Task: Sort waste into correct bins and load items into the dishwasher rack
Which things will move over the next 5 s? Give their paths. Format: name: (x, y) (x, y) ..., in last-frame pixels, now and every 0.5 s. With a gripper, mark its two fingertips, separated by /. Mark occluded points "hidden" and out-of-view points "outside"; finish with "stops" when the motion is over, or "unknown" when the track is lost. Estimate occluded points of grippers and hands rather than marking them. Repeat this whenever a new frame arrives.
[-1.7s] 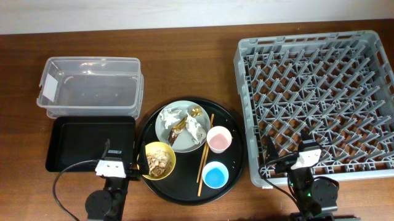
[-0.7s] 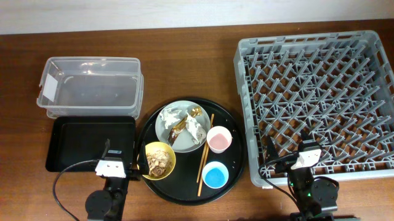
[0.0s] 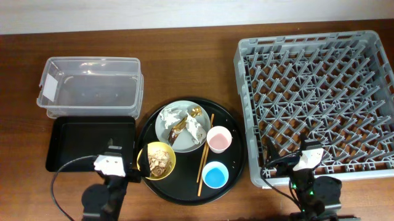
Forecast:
small crumpled white napkin: (170, 117) (169, 117) (169, 118) (151, 112) (114, 101) stops
long crumpled white napkin: (195, 129) (195, 129) (195, 129) (195, 129) (195, 129) (196, 129) (145, 110) (93, 95) (87, 95) hidden hidden
gold foil wrapper: (183, 125) (183, 125) (184, 125) (184, 125) (185, 126) (184, 126) (184, 125) (184, 125) (180, 112) hidden hidden
robot's left gripper: (114, 141)/(146, 145) (121, 115)/(152, 115) (162, 105)/(186, 109) (167, 101)/(167, 101) (139, 85)/(159, 86) (197, 126)/(198, 126) (136, 80)/(136, 80) (143, 91)/(160, 92) (184, 124)/(184, 124) (99, 78)/(115, 75) (161, 134)/(178, 137)

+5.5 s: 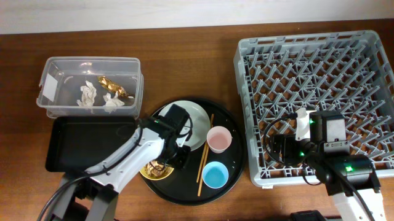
yellow bowl: (156, 161) (148, 143) (125, 132) (110, 122) (110, 119) (132, 119) (167, 119) (184, 117) stops
beige food scraps: (156, 163) (149, 146) (122, 142) (107, 144) stops
pink cup: (219, 139) (219, 142) (219, 142) (219, 142) (219, 142) (219, 142) (219, 142) (219, 142) (218, 139) (221, 132) (232, 120)
robot's left gripper: (174, 161)/(185, 164) (175, 155)/(175, 155) (127, 123)/(127, 123) (106, 114)/(106, 114) (103, 110)/(103, 110) (105, 111)/(105, 111) (187, 109)/(187, 109) (191, 126)/(202, 131) (206, 139)/(214, 144) (188, 91)/(188, 91) (232, 109)/(232, 109)
robot's right gripper: (270, 141)/(301, 140) (270, 141)/(301, 140) (270, 141)/(301, 141) (270, 141)/(301, 141) (270, 141)/(301, 141) (270, 141)/(301, 141) (270, 142)/(301, 141) (270, 142)/(301, 141) (270, 142)/(301, 141) (274, 122)/(301, 127) (248, 129)/(245, 112)

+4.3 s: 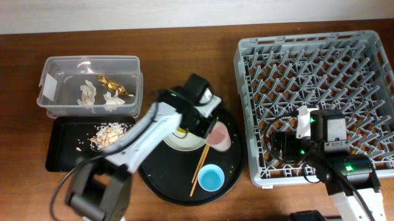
pink cup: (217, 136) (228, 125) (238, 113) (261, 110) (303, 121) (299, 128) stops
blue cup: (211, 178) (211, 178) (211, 178) (211, 178) (211, 178) (207, 179) (203, 145) (203, 108) (201, 112) (238, 109) (292, 98)
robot's left gripper: (211, 132)/(211, 132) (224, 103)/(224, 103) (234, 111)/(234, 111) (175, 111)/(192, 109) (152, 109)/(171, 107) (184, 157)/(204, 166) (199, 165)/(199, 165) (198, 110)/(198, 110) (198, 112)/(198, 112) (167, 118)/(182, 117) (143, 120)/(164, 119)
robot's right gripper: (271, 138)/(302, 137) (252, 125)/(254, 114) (247, 126)/(245, 113) (260, 121)/(273, 119) (300, 126)/(317, 130) (291, 121)/(323, 130) (292, 117)/(323, 125) (209, 126)/(219, 108) (202, 126)/(207, 110) (239, 123)/(252, 115) (287, 117)/(304, 117)

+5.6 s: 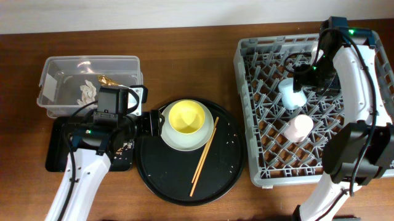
yellow bowl: (187, 117) (187, 117) (217, 90) (272, 48) (314, 51) hidden (288, 67) stops
wooden chopstick: (203, 163) (203, 163) (203, 163) (203, 163) (203, 163) (203, 163) (203, 163) (203, 163) (206, 162) (213, 162) (223, 156)
robot's left gripper: (143, 120)/(164, 119) (102, 144)/(127, 131) stops
robot's right gripper: (294, 91)/(318, 94) (207, 105)/(225, 98) (204, 121)/(205, 120) (315, 44)/(316, 44) (323, 62)/(323, 62) (293, 76)/(310, 78) (233, 115)/(260, 114) (193, 175)/(220, 171) (195, 178)/(220, 178) (202, 177)/(225, 178) (217, 173)/(218, 173)

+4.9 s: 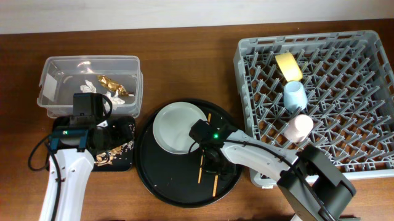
wooden chopstick: (218, 161) (252, 120) (256, 131) stops
wooden chopstick: (204, 148) (204, 148) (204, 148) (204, 148) (217, 141) (229, 134) (253, 132) (258, 132) stops
pale grey plate: (180, 128) (180, 128) (180, 128) (180, 128) (180, 128) (179, 129) (179, 129) (205, 109) (238, 83) (263, 67) (263, 81)
robot's right gripper: (217, 173)/(218, 173) (250, 125)/(250, 125) (261, 136)/(273, 135) (207, 144)/(225, 139) (207, 157)/(216, 156) (230, 141)/(230, 141) (257, 132)/(270, 131) (205, 123)/(220, 120) (217, 134)/(217, 134) (306, 72)/(306, 72) (270, 93)/(281, 93)

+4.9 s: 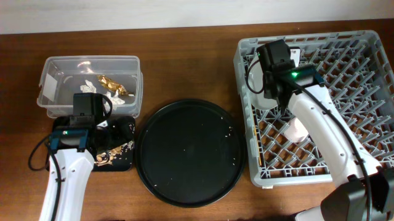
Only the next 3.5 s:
robot's left gripper: (101, 145)/(128, 132) (122, 141)/(152, 136) (110, 160)/(144, 162) (110, 160)/(144, 162) (110, 160)/(144, 162) (106, 137)/(139, 139) (109, 141)/(141, 142) (109, 141)/(141, 142)
robot's right gripper: (287, 87)/(288, 87) (251, 111)/(284, 106) (271, 155)/(304, 148) (280, 132)/(312, 131) (271, 136)/(302, 132) stops

